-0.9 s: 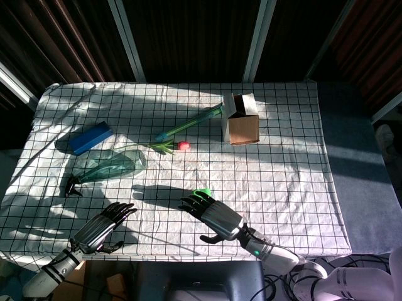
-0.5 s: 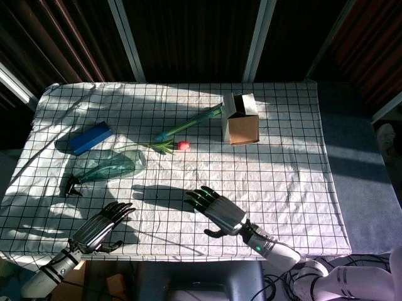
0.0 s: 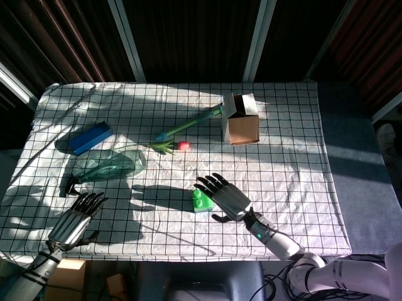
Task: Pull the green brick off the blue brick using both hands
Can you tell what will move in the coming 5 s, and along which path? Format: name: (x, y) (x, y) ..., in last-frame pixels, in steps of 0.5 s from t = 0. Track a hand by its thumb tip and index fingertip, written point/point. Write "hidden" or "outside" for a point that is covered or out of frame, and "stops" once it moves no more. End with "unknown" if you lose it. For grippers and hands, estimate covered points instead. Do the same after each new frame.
green brick: (202, 199) (202, 200) (201, 201) (199, 200) (193, 198) (171, 189) (147, 191) (143, 191) (143, 193) (144, 192) (148, 188)
blue studded brick: (202, 204) (202, 205) (201, 206) (199, 205) (192, 203) (164, 194) (139, 196) (136, 196) (137, 198) (138, 196) (135, 193)
left hand: (99, 231)/(108, 198) (90, 232)/(99, 199) (88, 233)/(96, 199) (87, 233)/(96, 199) (90, 231)/(95, 195) (106, 228)/(111, 187) (130, 221)/(134, 179) (137, 218)/(134, 179) (141, 214)/(134, 186) (141, 210)/(134, 185) (136, 206)/(130, 182)
right hand: (212, 216)/(194, 185) (210, 212)/(197, 188) (208, 211)/(196, 189) (205, 210)/(193, 189) (198, 209)/(188, 186) (178, 201)/(170, 175) (154, 204)/(145, 175) (150, 204)/(142, 176) (150, 206)/(141, 178) (151, 205)/(143, 177) (155, 201)/(147, 173)

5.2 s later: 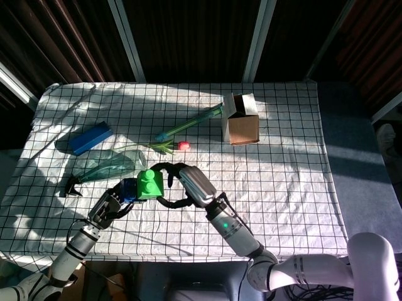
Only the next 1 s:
green brick: (150, 184) (187, 172) (219, 189)
blue studded brick: (131, 191) (117, 189) (116, 200)
left hand: (133, 204)/(127, 181) (117, 202)/(115, 178) (112, 211)/(112, 187)
right hand: (158, 198)/(150, 169) (192, 186)/(187, 159) (224, 199)/(217, 177)

